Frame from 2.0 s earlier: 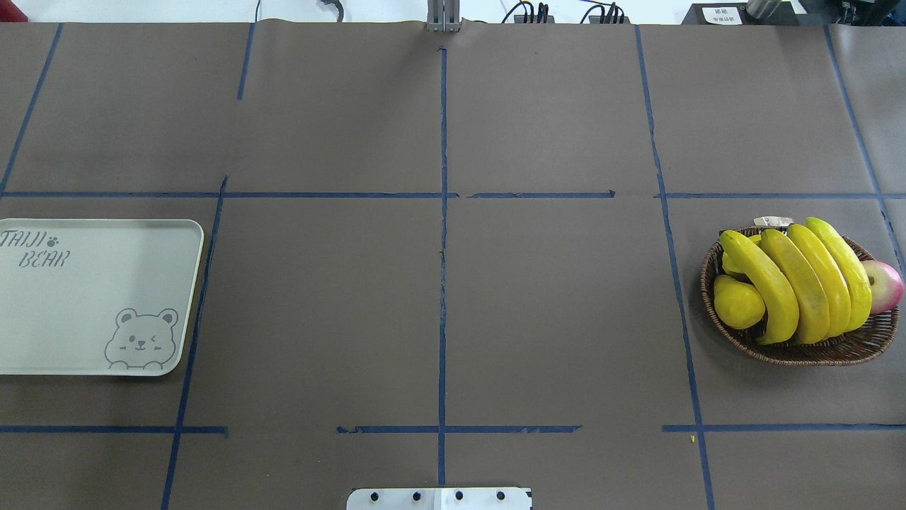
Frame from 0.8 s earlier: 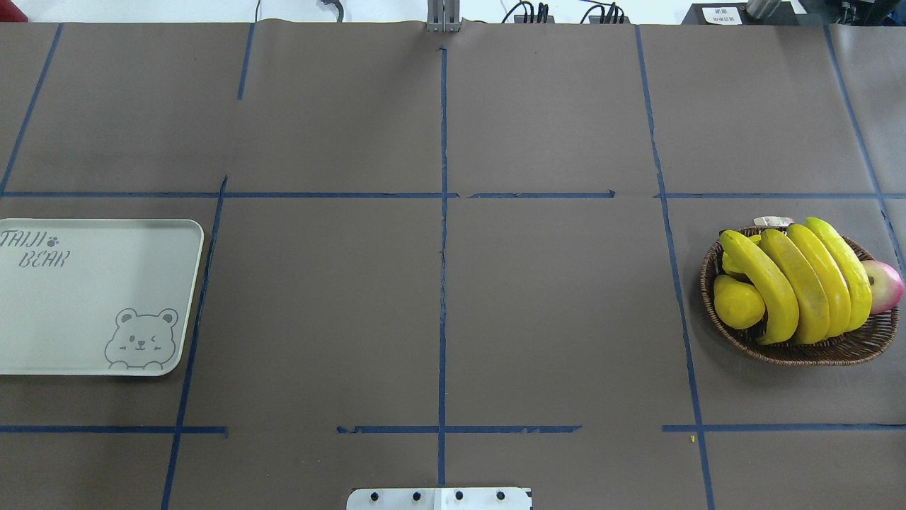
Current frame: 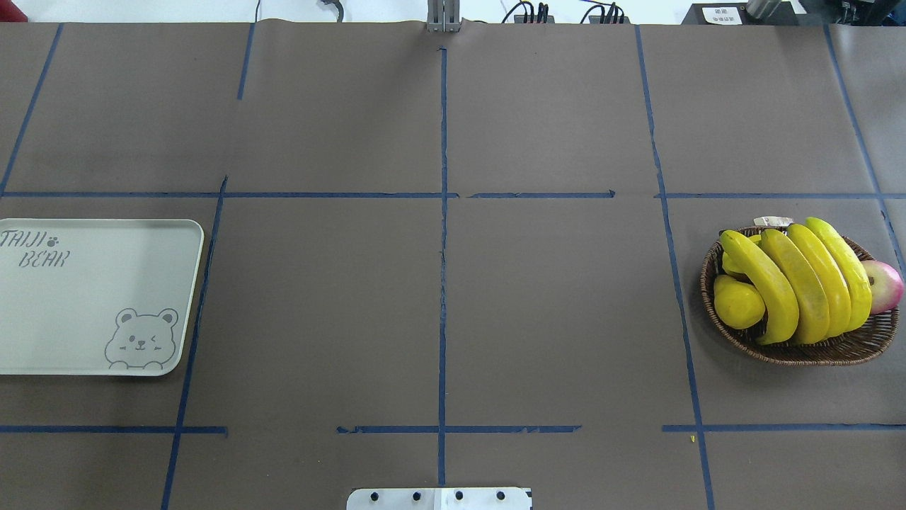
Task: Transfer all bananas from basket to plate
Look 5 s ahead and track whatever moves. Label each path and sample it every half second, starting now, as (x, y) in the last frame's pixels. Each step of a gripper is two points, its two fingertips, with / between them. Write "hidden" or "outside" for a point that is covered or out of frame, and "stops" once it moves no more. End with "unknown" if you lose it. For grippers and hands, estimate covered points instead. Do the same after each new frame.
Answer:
robot's right gripper: outside outside (892, 177)/outside (827, 216)/(874, 206) (778, 249)/(825, 236) (778, 269)/(821, 257) (756, 285)/(793, 272) (736, 280)/(771, 266) (738, 283)/(773, 269) (758, 295)/(794, 282) (762, 298)/(797, 285)

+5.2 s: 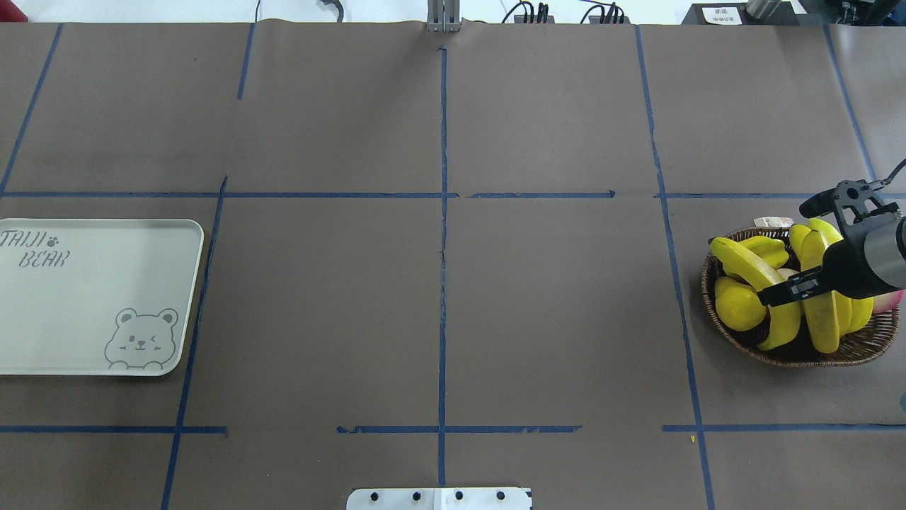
yellow banana: (764, 286) (764, 289) (764, 289) (759, 286) (771, 265) (732, 231) (631, 216) (546, 233) (500, 253) (476, 262) (465, 276)
robot's left gripper: outside outside outside outside outside outside outside (135, 143)/(177, 122) (321, 177)/(361, 135) (389, 227)/(433, 187) (415, 239)/(459, 201)
robot's right gripper: (761, 298)/(794, 285) (759, 298)/(791, 286) (759, 298)/(790, 287) (761, 296)/(780, 288) (777, 274)/(796, 268) (749, 230)/(767, 227) (622, 219)/(643, 221) (541, 241)/(563, 246) (496, 266)/(519, 271) (471, 269)/(496, 274) (456, 289)/(480, 292)

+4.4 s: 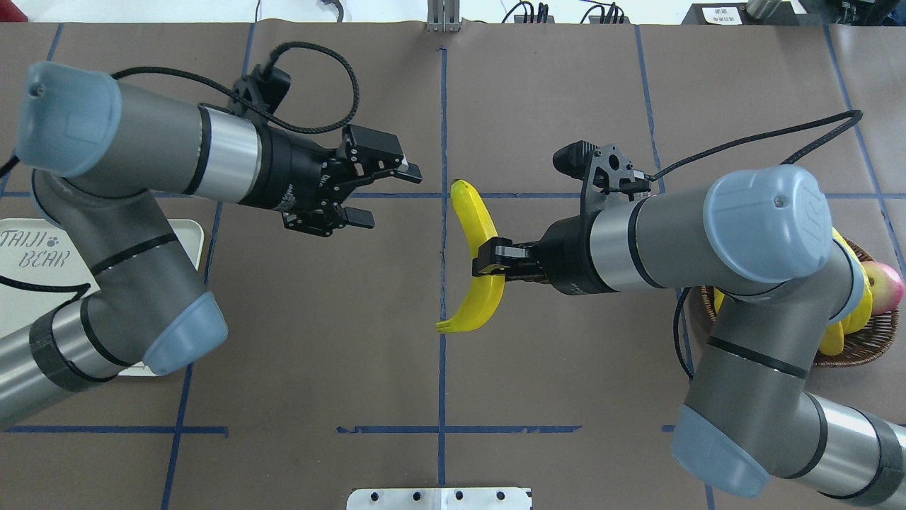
yellow banana: (478, 258) (468, 272) (457, 286) (454, 289) (454, 289) (417, 272) (281, 258) (98, 248) (43, 262) (8, 274) (16, 281)
robot's left gripper: (373, 216)/(416, 175) (413, 236)/(457, 198) (425, 257)/(469, 222) (438, 267)/(478, 237) (451, 256)/(467, 244) (428, 243)/(444, 232) (292, 213)/(308, 205) (108, 218)/(127, 213) (10, 236)/(30, 231) (2, 248)/(23, 243) outside/(36, 241)
robot's right gripper: (477, 269)/(501, 273) (459, 283)/(484, 287) (453, 293)/(477, 296) (451, 294)/(475, 297) (445, 292)/(484, 297) (441, 286)/(501, 293) (488, 260)/(550, 270) (544, 259)/(608, 265) (554, 260)/(617, 265) stops

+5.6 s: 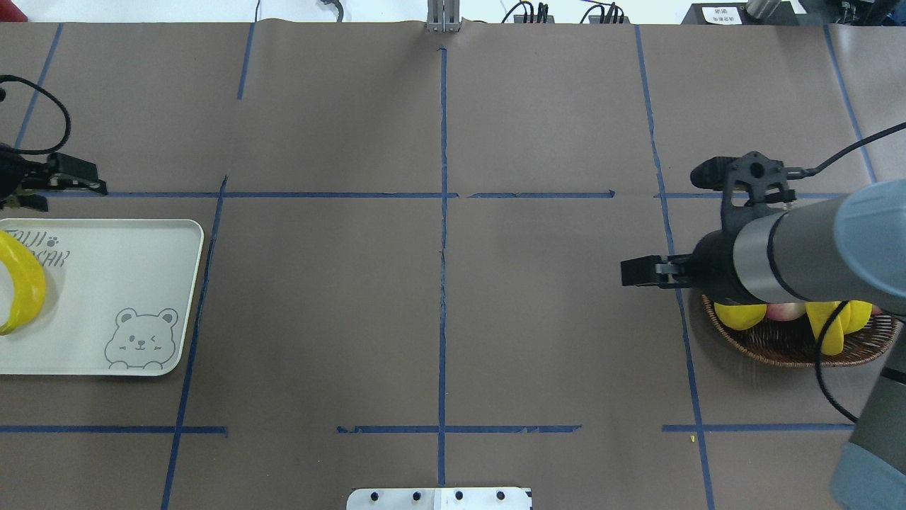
yellow banana: (820, 293) (820, 293) (820, 293) (820, 293) (820, 293) (819, 293) (818, 293) (819, 293) (775, 281) (710, 262) (629, 248)
robot's left gripper: (47, 206)/(102, 193) (178, 231)/(228, 211) (219, 242)/(269, 222) (252, 257)/(302, 237) (252, 259)/(302, 239) (253, 259)/(303, 239) (255, 259)/(305, 239) (259, 258)/(308, 239) (262, 259)/(312, 240) (265, 258)/(314, 239) (297, 242)/(344, 220)
robot's right gripper: (625, 277)/(689, 277) (723, 290)/(789, 281) (777, 287)/(844, 277) (813, 285)/(881, 270) (798, 284)/(864, 269) (793, 299)/(856, 283) (795, 311)/(858, 293) (804, 313)/(845, 301) (817, 312)/(846, 303) (775, 298)/(805, 288) (609, 262)/(638, 258)

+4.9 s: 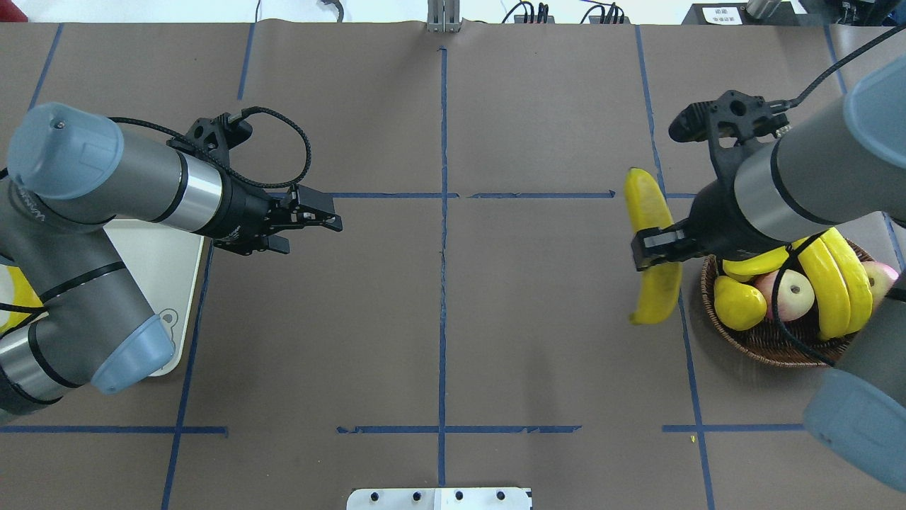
yellow banana: (655, 246) (525, 266) (481, 289) (461, 305) (453, 309) (453, 309) (455, 309) (456, 307) (426, 288) (292, 257) (128, 264)
robot's left gripper: (291, 245)/(339, 224) (341, 227)/(379, 191) (418, 255)/(455, 212) (440, 282)/(477, 243) (451, 295)/(483, 263) (454, 292)/(482, 264) (456, 289)/(480, 265) (458, 276)/(472, 261) (431, 256)/(444, 242) (295, 229)/(311, 219) (133, 239)/(151, 234)
robot's right gripper: (634, 264)/(663, 258) (505, 277)/(531, 279) (456, 317)/(483, 317) (439, 327)/(466, 326) (438, 325)/(465, 324) (438, 324)/(466, 323) (439, 324)/(466, 323) (432, 323)/(481, 322) (431, 316)/(493, 316) (481, 281)/(542, 286) (546, 243)/(608, 254)

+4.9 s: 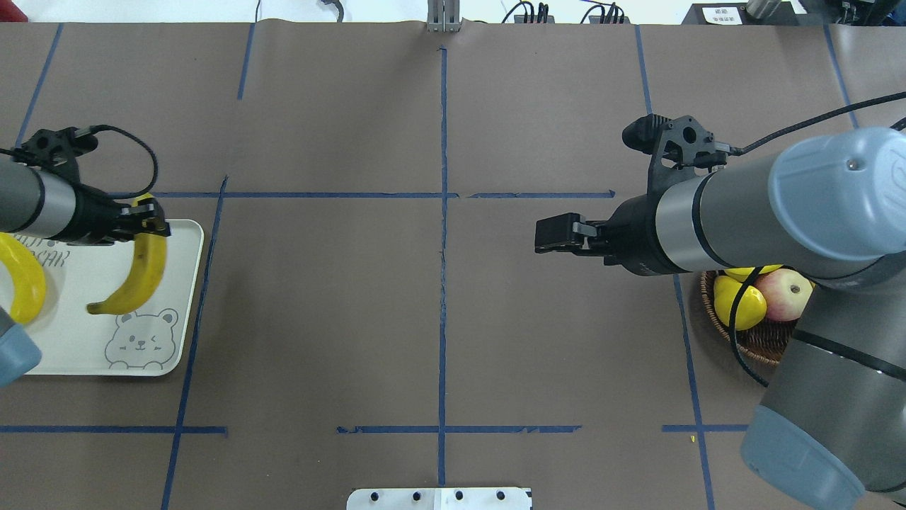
yellow banana: (140, 261) (67, 279) (55, 285) stops
robot's left gripper: (154, 235)/(172, 229) (76, 256)/(96, 252) (64, 264)/(84, 260) (31, 253)/(87, 246) (30, 232)/(82, 220) (65, 217)/(116, 200) (84, 219)/(134, 202) stops
robot's right gripper: (539, 246)/(601, 257) (572, 238)/(634, 248) (580, 235)/(642, 244) (626, 232)/(687, 237) (738, 242)/(800, 233) (801, 270)/(863, 255) (810, 288)/(865, 274) (815, 293)/(854, 283) (815, 294)/(846, 287) stops

